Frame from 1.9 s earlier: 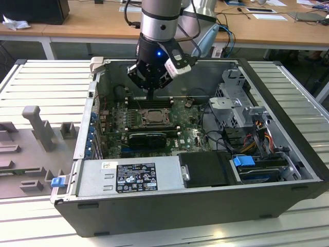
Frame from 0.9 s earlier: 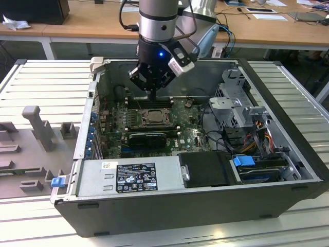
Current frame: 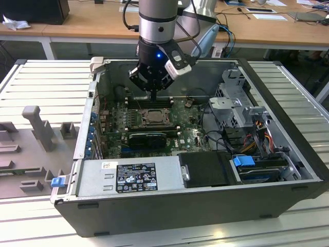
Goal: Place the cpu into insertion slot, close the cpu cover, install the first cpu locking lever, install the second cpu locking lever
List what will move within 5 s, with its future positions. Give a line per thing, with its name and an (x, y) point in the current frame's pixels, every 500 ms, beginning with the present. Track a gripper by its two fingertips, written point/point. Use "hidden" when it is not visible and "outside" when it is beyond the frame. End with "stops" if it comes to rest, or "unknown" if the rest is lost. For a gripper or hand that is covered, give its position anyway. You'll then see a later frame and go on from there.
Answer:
gripper: (153, 101)/(153, 101) (153, 101)/(153, 101) (153, 101)/(153, 101) (150, 102)/(150, 102) (148, 102)/(148, 102) (146, 102)/(146, 102) (140, 102)/(140, 102) (134, 103)/(134, 103) (130, 103)/(130, 103) (130, 99)/(130, 99) (130, 98)/(130, 98)

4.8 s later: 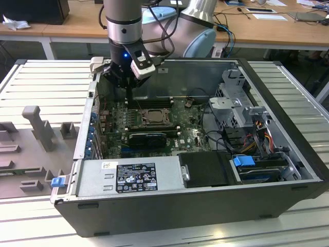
metal CPU locking lever: (138, 103) (138, 103) (139, 103) (140, 102) (141, 102) (142, 102) (153, 104) stops
gripper: (130, 98)/(130, 98) (130, 98)/(130, 98) (132, 98)/(132, 98) (135, 98)/(135, 98) (137, 98)/(137, 98) (140, 98)/(140, 98) (146, 98)/(146, 98) (149, 96)/(149, 96) (149, 97)/(149, 97) (150, 100)/(150, 100) (152, 101)/(152, 101)

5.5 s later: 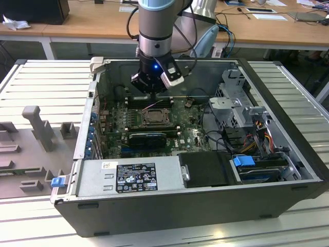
gripper: (153, 102)/(153, 102) (154, 102)/(154, 102) (155, 103)/(155, 103) (158, 103)/(157, 103) (159, 103)/(158, 103) (159, 103)/(158, 103) (159, 103)/(158, 103) (159, 103)/(158, 103) (158, 104)/(158, 104) stops

